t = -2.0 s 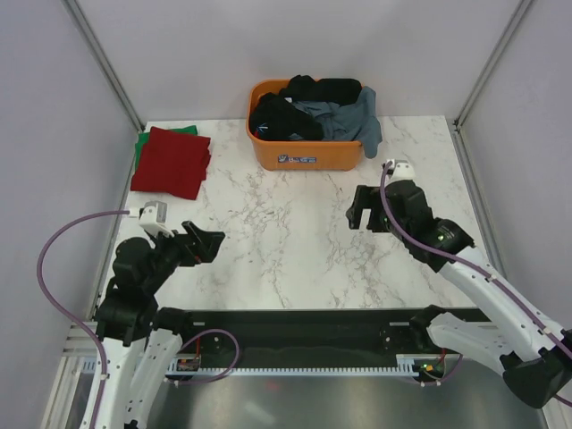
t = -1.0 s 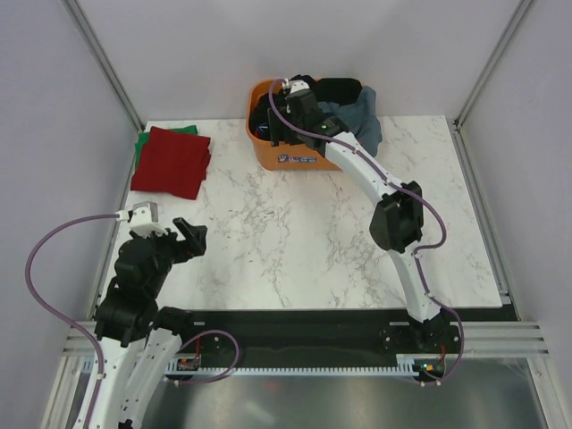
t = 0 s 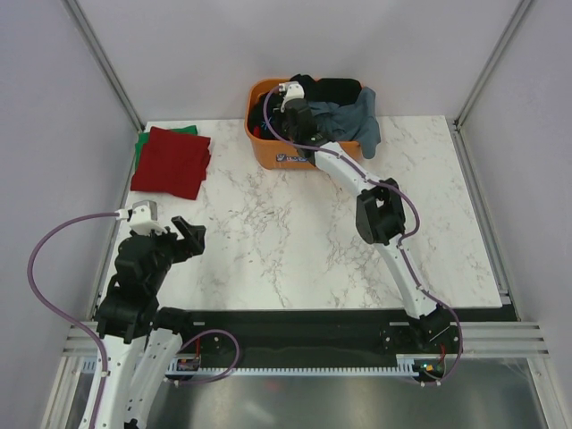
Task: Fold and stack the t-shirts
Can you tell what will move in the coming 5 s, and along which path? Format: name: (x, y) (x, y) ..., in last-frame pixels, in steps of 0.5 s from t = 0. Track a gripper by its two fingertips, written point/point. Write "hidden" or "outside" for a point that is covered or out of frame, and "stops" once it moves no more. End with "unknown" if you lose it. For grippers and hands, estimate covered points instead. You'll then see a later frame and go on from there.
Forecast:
black t-shirt with blue star logo: (284, 112) (288, 74) (284, 126) (273, 167) (301, 261) (302, 284) stops
orange laundry basket: (307, 124) (307, 125) (307, 125) (307, 125) (307, 125) (307, 125) (307, 126) (326, 137) (449, 171) (449, 144) (441, 135)
grey-blue t-shirt: (346, 121) (350, 121) (344, 138) (339, 135) (340, 133) (340, 133) (340, 133) (357, 141) (453, 202) (448, 172) (439, 161)
crumpled plain black garment: (322, 90) (273, 110) (273, 113) hidden (280, 112) (280, 112) (279, 114) (299, 126) (437, 146) (437, 118) (429, 109)
crumpled red garment: (288, 128) (288, 128) (288, 128) hidden (288, 128) (288, 128) (287, 129) (304, 140) (421, 158) (416, 127) (410, 120)
robot's right gripper: (277, 124)/(277, 124) (289, 43)/(289, 43) (284, 80)/(284, 80) (254, 59)/(254, 59) (295, 124)/(308, 117) (322, 169)/(354, 163) (352, 132)/(381, 132) (376, 138)/(380, 139) (474, 219)/(476, 224) (460, 183)/(461, 188) (445, 156)/(455, 183)

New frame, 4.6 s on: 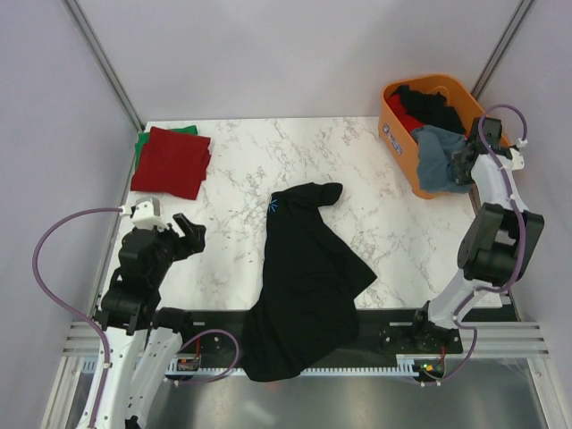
grey-blue t-shirt: (442, 159) (438, 161) (433, 164) stops
robot's left gripper: (178, 233)/(203, 226) (178, 233)/(204, 226) (178, 233)/(204, 226) (178, 233)/(204, 226) (177, 233)/(202, 226) (177, 233)/(202, 226) (177, 233)/(202, 226) (211, 222)/(238, 220) (313, 286)/(337, 302) (340, 326)/(361, 341) (334, 329)/(334, 329)
robot's right gripper: (455, 164)/(458, 179) (438, 152)/(452, 179) (425, 180)/(450, 202) (361, 264)/(384, 272) (347, 274)/(366, 277) (355, 274)/(355, 274) (374, 256)/(374, 256) (389, 272)/(389, 272) stops

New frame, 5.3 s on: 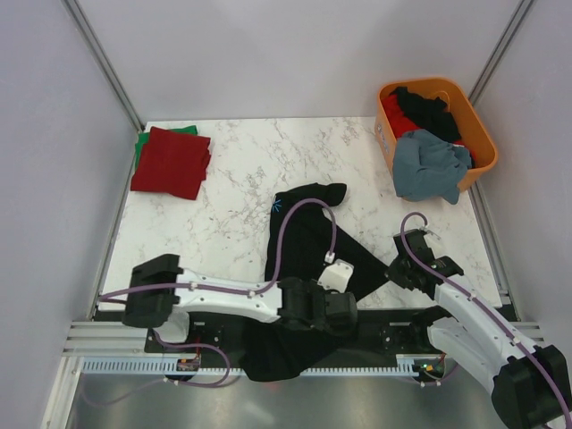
black t-shirt with blue star logo: (307, 284) (307, 284) (307, 283) (302, 252) (311, 245) (315, 263) (315, 264) (315, 264) (314, 263) (313, 257) (308, 213)
robot's left gripper: (325, 313)/(325, 313) (325, 336)/(348, 356) (325, 332)/(325, 332) (224, 229)/(224, 229) (179, 243)/(179, 243) (212, 252)/(238, 246) (272, 256)/(295, 259) (290, 260)/(308, 263) (295, 260)/(296, 260) (278, 243)/(278, 243) (172, 189)/(172, 189)
robot's right gripper: (388, 276)/(388, 276) (388, 276)/(388, 276) (387, 277)/(387, 277) (393, 258)/(393, 258) (447, 213)/(447, 213) (418, 259)/(418, 259) (404, 261)/(404, 261) (401, 261)/(401, 261) (400, 261)/(400, 261) (396, 249)/(396, 249) (446, 153)/(446, 153)

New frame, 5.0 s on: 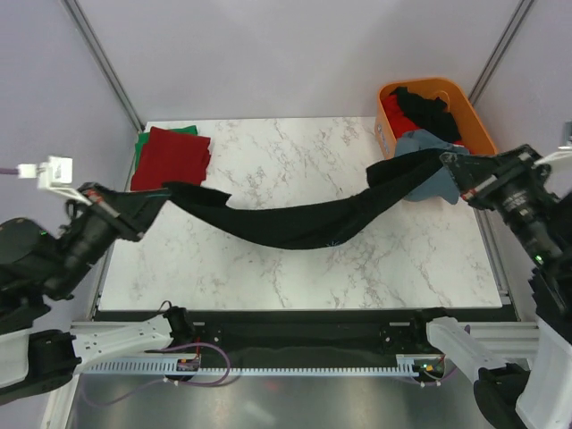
black t-shirt with blue star logo: (308, 213) (326, 259) (291, 312) (330, 275) (302, 235) (293, 237) (290, 238) (290, 234) (295, 208) stops
robot's left gripper: (172, 189)/(172, 189) (95, 204)/(95, 204) (13, 227)/(13, 227) (139, 149)/(139, 149) (179, 125)/(185, 125) (166, 152)/(196, 143) (188, 235)/(212, 223) (207, 230)/(227, 218) (210, 184)/(230, 172) (170, 232)/(190, 214) (178, 255)/(191, 236)
robot's right gripper: (446, 153)/(446, 153) (555, 187)/(555, 187) outside (531, 77)/(531, 77) (357, 88)/(366, 92) (349, 106)/(376, 115) (338, 216)/(365, 222) (327, 197)/(352, 202) (324, 163)/(347, 170) (345, 202)/(374, 209) (366, 254)/(393, 267)

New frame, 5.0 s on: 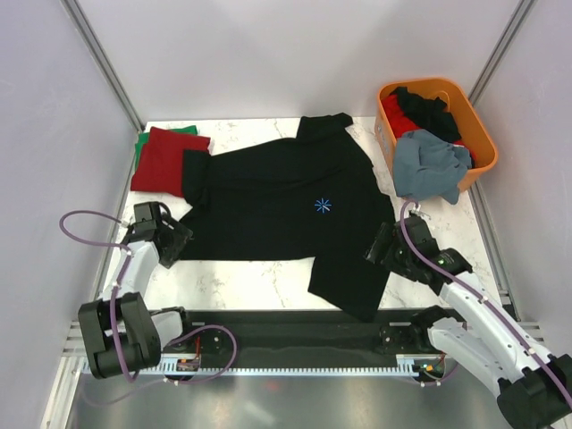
black t-shirt with blue star logo: (295, 208) (295, 208) (295, 208) (297, 209) (292, 208) (288, 216) (283, 210) stops
robot's left gripper: (178, 257)/(191, 238) (183, 246)/(183, 245) (183, 245)/(183, 245) (191, 245)/(191, 245) (174, 229)/(174, 229) (158, 239)/(158, 239) (173, 240)/(173, 240) (173, 241)/(180, 236) (156, 250)/(172, 228) (176, 277)/(184, 254) (172, 269)/(176, 253)
robot's right gripper: (367, 255)/(394, 268) (371, 260)/(398, 274) (365, 281)/(386, 291) (372, 283)/(372, 283) (387, 258)/(387, 258) (401, 262)/(401, 262) (379, 236)/(379, 236) (368, 191)/(369, 191) (371, 203)/(398, 212) (374, 255)/(394, 265) (377, 254)/(393, 262)

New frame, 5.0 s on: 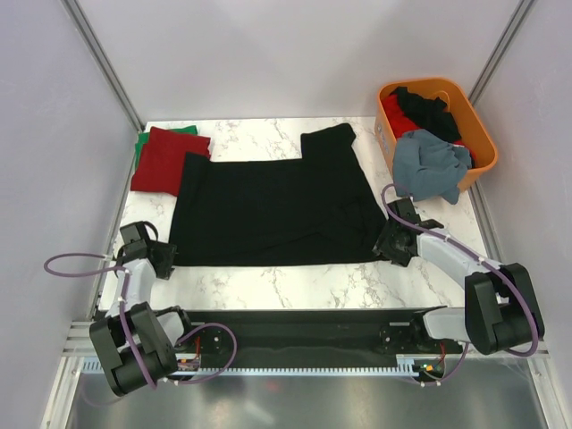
black t-shirt with blue star logo: (282, 206) (282, 206) (282, 206) (281, 205) (281, 202) (279, 179) (283, 208) (285, 221) stops
robot's left gripper: (172, 268)/(175, 253) (171, 266)/(173, 258) (173, 270)/(175, 265) (172, 262)/(172, 262) (170, 248)/(170, 248) (149, 207)/(149, 207) (167, 255)/(167, 255) (169, 257)/(169, 256) (163, 260)/(174, 234) (168, 243)/(183, 224) (174, 238)/(189, 223)
robot's right gripper: (377, 253)/(392, 261) (380, 249)/(385, 252) (379, 247)/(381, 248) (376, 244)/(377, 245) (375, 243)/(377, 244) (386, 201)/(388, 202) (388, 256)/(390, 257) (389, 268)/(393, 270) (377, 233)/(400, 247) (348, 139)/(369, 145) (350, 150)/(369, 152)

